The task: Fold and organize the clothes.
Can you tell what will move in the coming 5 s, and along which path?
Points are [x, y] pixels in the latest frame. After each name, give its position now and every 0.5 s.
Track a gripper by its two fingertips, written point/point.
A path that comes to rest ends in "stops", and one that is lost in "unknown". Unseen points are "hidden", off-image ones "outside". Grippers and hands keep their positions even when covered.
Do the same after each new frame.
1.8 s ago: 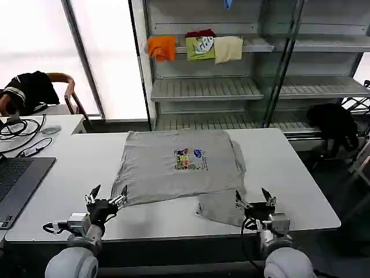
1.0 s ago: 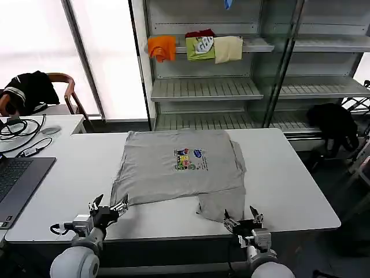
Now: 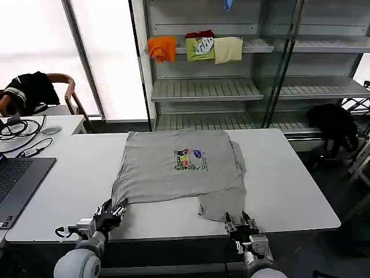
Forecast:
gray printed T-shirt: [183, 170] [183, 170] [182, 165] [181, 159] [180, 155] stops
robot's left gripper: [118, 202]/[118, 202] [120, 203]/[121, 203] [121, 202]/[122, 202] [121, 176]/[121, 176] [129, 154]/[129, 154] [134, 148]/[134, 148] [133, 149]/[133, 149] [121, 144]/[139, 144] [119, 147]/[137, 147] [119, 153]/[137, 154] [117, 162]/[136, 163]
robot's right gripper: [235, 213]/[235, 213] [237, 211]/[237, 211] [240, 196]/[240, 196] [239, 162]/[239, 162] [233, 139]/[233, 139] [230, 133]/[230, 133] [229, 133]/[229, 133] [214, 134]/[230, 135] [211, 135]/[227, 138] [226, 147]/[244, 148] [236, 157]/[254, 156]

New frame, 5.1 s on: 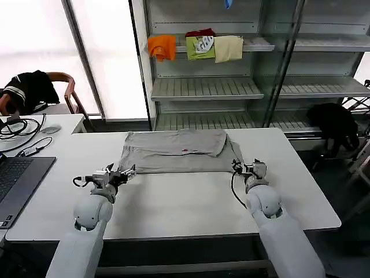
gray printed T-shirt: [180, 152] [180, 152] [180, 152] [181, 153] [183, 156] [187, 160] [189, 167] [192, 177] [192, 181] [191, 186] [191, 191]
robot's left gripper: [116, 163]/[134, 163] [116, 164]/[134, 165] [127, 168]/[127, 168] [125, 171]/[126, 171] [125, 175]/[126, 175] [126, 177]/[126, 177] [127, 181]/[127, 181] [125, 193]/[125, 193] [112, 206]/[133, 208] [114, 211]/[136, 213] [108, 200]/[132, 201]
robot's right gripper: [236, 159]/[254, 158] [234, 163]/[252, 161] [241, 166]/[241, 166] [241, 170]/[241, 170] [243, 171]/[243, 171] [253, 168]/[253, 168] [256, 177]/[256, 177] [263, 192]/[263, 192] [253, 208]/[276, 208] [256, 211]/[279, 211] [264, 195]/[288, 197]

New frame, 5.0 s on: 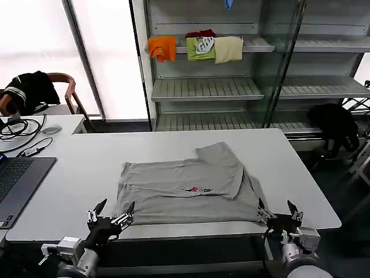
robot's left gripper: [108, 200]/[132, 201] [104, 184]/[128, 186] [115, 164]/[136, 168] [122, 149]/[141, 153] [124, 150]/[141, 152] [123, 156]/[139, 158] [121, 161]/[137, 162] [128, 165]/[128, 166] [132, 167]/[133, 167] [134, 163]/[134, 163] [132, 157]/[132, 157]
robot's right gripper: [264, 195]/[288, 197] [266, 173]/[291, 175] [249, 142]/[270, 142] [229, 122]/[246, 120] [219, 129]/[235, 128] [215, 140]/[230, 138] [214, 144]/[229, 143] [220, 146]/[220, 146] [223, 148]/[223, 148] [226, 144]/[226, 144] [228, 130]/[228, 130]

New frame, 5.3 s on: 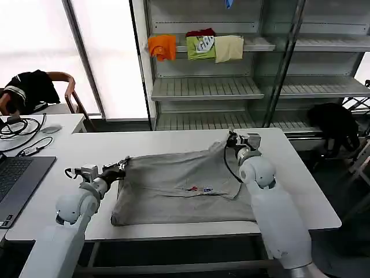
gray printed T-shirt: [191, 187] [192, 190] [193, 198] [193, 201] [194, 202] [194, 202] [194, 202] [194, 202] [185, 201] [163, 200] [108, 196]
robot's left gripper: [129, 158]/[129, 158] [127, 164]/[127, 164] [131, 178]/[131, 178] [133, 187]/[134, 187] [126, 183]/[144, 188] [119, 173]/[138, 176] [118, 183]/[137, 183] [128, 195]/[129, 195] [127, 197]/[127, 197] [103, 187]/[103, 187] [37, 170]/[37, 170]
robot's right gripper: [232, 130]/[232, 130] [240, 140]/[240, 140] [250, 164]/[250, 164] [252, 185]/[252, 185] [245, 186]/[265, 186] [261, 166]/[282, 166] [264, 161]/[287, 161] [266, 159]/[289, 160] [268, 157]/[291, 157] [266, 155]/[289, 156] [264, 154]/[287, 155]

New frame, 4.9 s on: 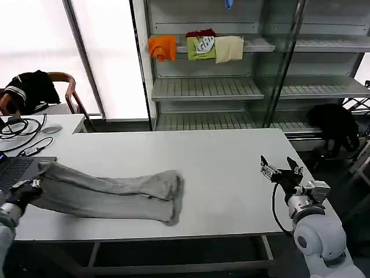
gray printed T-shirt: [110, 196] [102, 194] [116, 195] [130, 197] [132, 197] stops
robot's left gripper: [47, 174]/[47, 174] [37, 163]/[37, 163] [91, 171]/[91, 171] [129, 181]/[129, 181] [151, 186]/[152, 186] [150, 183]/[169, 190] [163, 182]/[182, 185] [125, 169]/[144, 169] [98, 179]/[116, 177] [97, 187]/[113, 186] [108, 190]/[109, 190]
robot's right gripper: [265, 154]/[287, 155] [267, 156]/[290, 157] [271, 163]/[295, 164] [271, 168]/[295, 169] [270, 172]/[293, 173] [267, 174]/[290, 175] [266, 171]/[289, 172] [259, 166]/[281, 167] [254, 163]/[276, 162] stops

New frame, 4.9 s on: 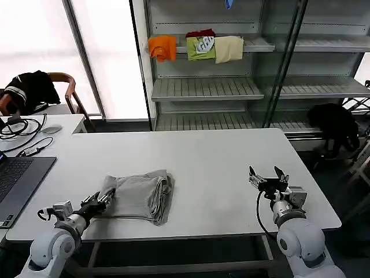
gray printed T-shirt: [134, 197] [132, 196] [95, 189] [59, 182] [75, 181] [122, 183] [135, 184] [140, 185] [145, 186] stops
robot's left gripper: [108, 190]/[108, 190] [107, 189]/[107, 189] [67, 176]/[67, 176] [22, 161]/[22, 161] [68, 158]/[68, 158] [139, 166]/[157, 171] [166, 167]/[185, 173] [147, 159]/[166, 164] [104, 151]/[125, 153] [87, 154]/[110, 155] [87, 156]/[109, 157]
robot's right gripper: [253, 164]/[274, 164] [254, 162]/[276, 162] [252, 159]/[273, 159] [252, 161]/[273, 160] [257, 165]/[278, 165] [259, 169]/[280, 170] [252, 169]/[273, 169] [232, 167]/[250, 168] [194, 163]/[211, 164] [171, 174]/[189, 176] [174, 180]/[174, 180]

